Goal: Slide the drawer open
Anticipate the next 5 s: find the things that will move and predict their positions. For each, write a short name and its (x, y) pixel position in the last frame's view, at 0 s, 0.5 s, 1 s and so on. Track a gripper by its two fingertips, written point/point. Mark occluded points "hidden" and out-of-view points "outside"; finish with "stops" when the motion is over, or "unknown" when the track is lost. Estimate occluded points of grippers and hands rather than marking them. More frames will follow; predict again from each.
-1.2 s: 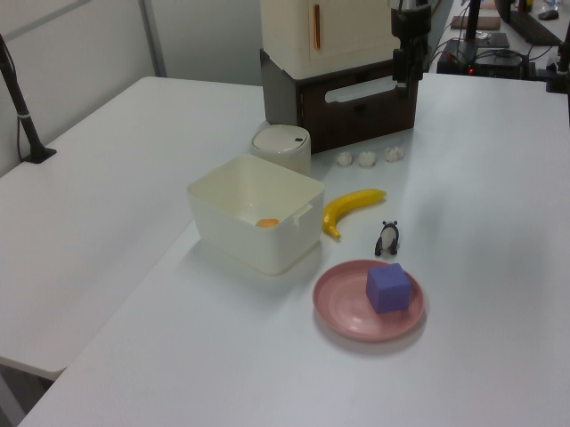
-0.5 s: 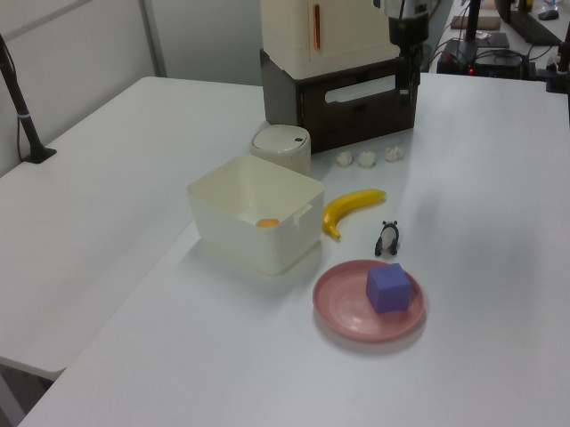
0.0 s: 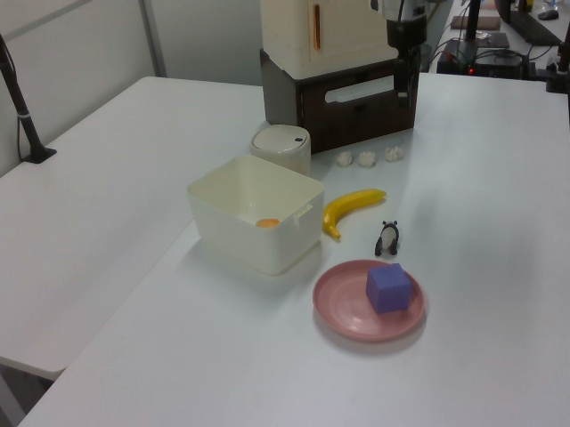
dark brown drawer with white handle: (358, 86) (358, 86) (358, 86) (358, 86) (358, 86) (358, 86) (358, 86) (358, 86) (358, 87) (360, 89) (368, 97)
gripper: (413, 87)/(405, 104) (408, 95)/(402, 111) (405, 104)/(403, 111) (395, 108)/(394, 110) (377, 98)/(375, 101) (377, 64)/(379, 75) (367, 70)/(370, 83) (366, 79)/(370, 92) (367, 93)/(371, 105) (366, 98)/(370, 108) (377, 107)/(382, 117)

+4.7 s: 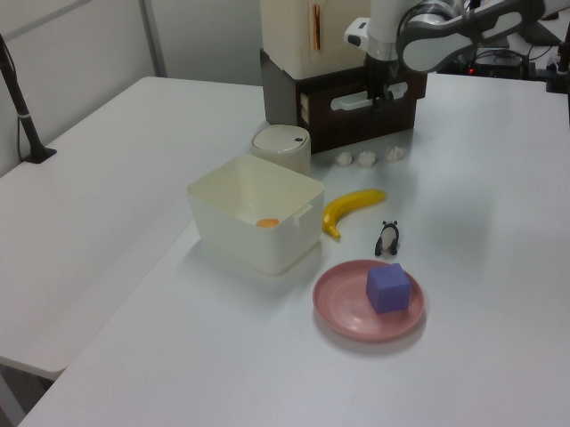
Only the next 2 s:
gripper: (371, 102)/(375, 112) (382, 106)/(387, 115) (406, 98)/(412, 108) (432, 72)/(427, 90) (434, 76)/(423, 95)

